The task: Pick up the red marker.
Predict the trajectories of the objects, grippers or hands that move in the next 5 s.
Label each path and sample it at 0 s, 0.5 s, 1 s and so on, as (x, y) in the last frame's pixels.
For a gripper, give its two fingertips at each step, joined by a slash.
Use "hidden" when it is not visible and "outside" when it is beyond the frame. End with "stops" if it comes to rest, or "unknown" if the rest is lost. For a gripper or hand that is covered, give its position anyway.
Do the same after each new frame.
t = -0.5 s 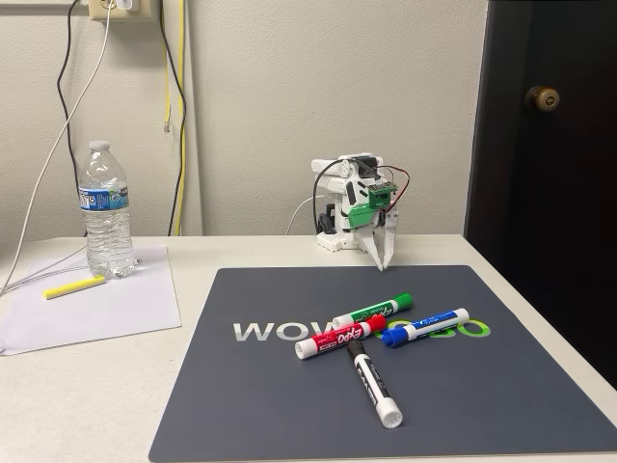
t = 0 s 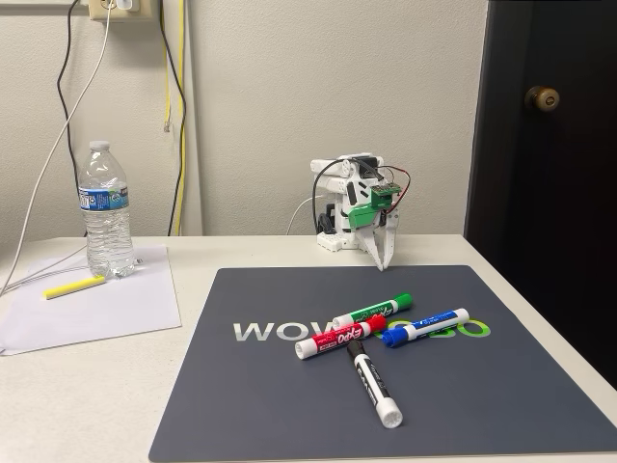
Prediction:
red marker: (341, 337) (341, 337) (341, 337) (341, 337) (341, 337) (341, 337) (341, 337) (341, 337) (341, 337) (338, 338) (361, 262)
green marker: (372, 312) (372, 312) (372, 312) (372, 312) (372, 312) (372, 312) (372, 312) (372, 312) (374, 311) (348, 280) (339, 266)
white robot gripper: (381, 270)/(386, 267) (386, 259)/(390, 256) (390, 248)/(395, 245) (395, 244)/(400, 241) (382, 279)/(388, 276) (351, 303)/(356, 301) (336, 313)/(341, 311) (336, 326)/(364, 336) (338, 332)/(366, 344) (337, 333)/(353, 340) (361, 259)/(375, 265)

